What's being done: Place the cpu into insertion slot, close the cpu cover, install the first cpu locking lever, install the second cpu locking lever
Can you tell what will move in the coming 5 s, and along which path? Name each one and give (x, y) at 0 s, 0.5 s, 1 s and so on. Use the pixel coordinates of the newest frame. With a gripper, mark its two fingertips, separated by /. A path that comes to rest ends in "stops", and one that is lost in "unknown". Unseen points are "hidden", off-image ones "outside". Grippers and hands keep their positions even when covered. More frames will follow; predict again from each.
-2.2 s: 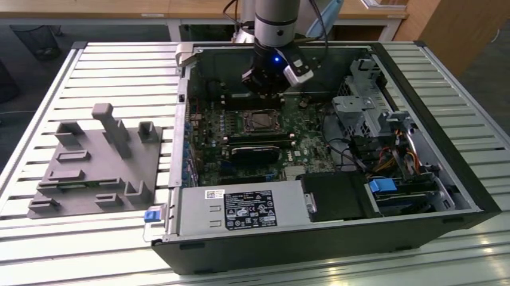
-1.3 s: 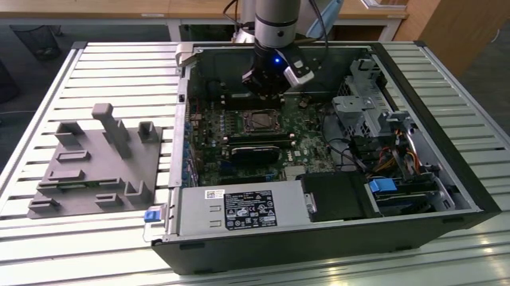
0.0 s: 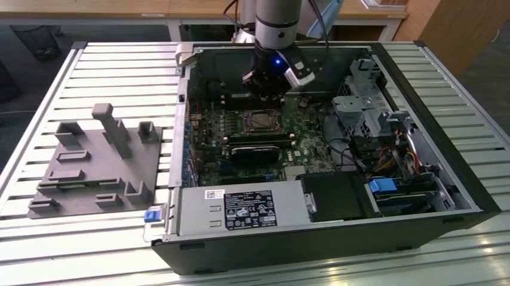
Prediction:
gripper: (267, 112)/(267, 112) (268, 113)/(267, 113) (268, 109)/(268, 109) (269, 103)/(269, 103) (269, 105)/(269, 105) (270, 110)/(270, 110) (271, 113)/(271, 113) (271, 116)/(271, 116) (271, 115)/(271, 116) (272, 118)/(272, 118) (273, 122)/(272, 123)

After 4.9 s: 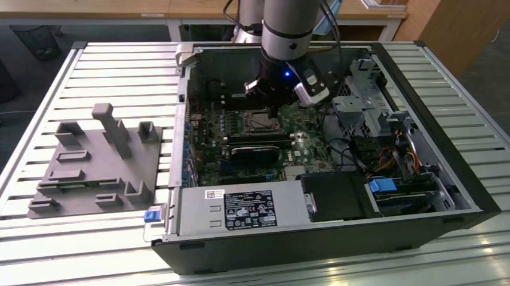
gripper: (272, 122)/(272, 122) (273, 123)/(272, 123) (273, 125)/(272, 125) (270, 127)/(270, 127) (267, 128)/(267, 128) (266, 129)/(266, 129) (259, 131)/(259, 131) (257, 133)/(257, 133) (256, 135)/(256, 135) (254, 135)/(253, 135) (252, 137)/(252, 137)

